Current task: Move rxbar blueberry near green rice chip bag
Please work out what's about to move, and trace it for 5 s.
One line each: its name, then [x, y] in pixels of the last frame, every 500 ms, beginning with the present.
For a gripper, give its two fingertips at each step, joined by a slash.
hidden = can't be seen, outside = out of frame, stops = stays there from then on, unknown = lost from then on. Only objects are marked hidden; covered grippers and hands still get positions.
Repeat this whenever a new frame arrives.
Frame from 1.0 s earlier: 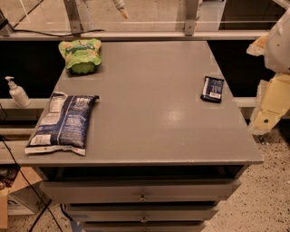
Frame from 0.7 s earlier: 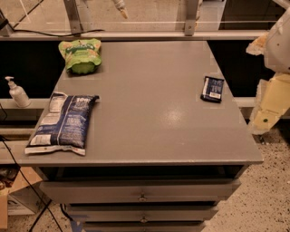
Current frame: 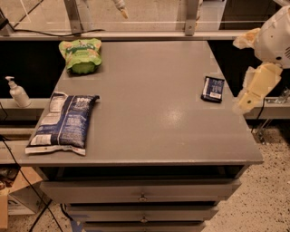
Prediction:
small dark blue rxbar: [213, 89] [213, 89] [213, 89] [213, 89] [213, 89] [213, 89] [212, 88] [211, 87] [211, 87] [208, 75] [200, 38]
robot gripper with yellow fingers: [237, 111]/[234, 43] [228, 109]/[230, 48] [219, 106]/[225, 52] [212, 104]/[222, 57] [210, 101]/[223, 63] [208, 105]/[221, 70] [207, 102]/[218, 74] [206, 97]/[216, 74] [206, 95]/[215, 75] [202, 84]/[212, 61] [194, 50]/[203, 20]

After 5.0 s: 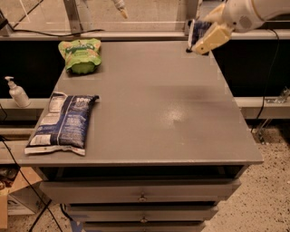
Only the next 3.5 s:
small dark blue rxbar: [200, 38] [197, 41] [187, 46] [160, 39] [132, 37] [122, 37] [112, 37] [105, 38]
robot gripper with yellow fingers: [194, 50]/[203, 20] [191, 52]/[201, 23] [182, 56]/[192, 31] [156, 42]/[166, 28] [128, 40]/[138, 29] [118, 40]/[128, 29] [108, 41]/[118, 30] [101, 41]/[111, 30]

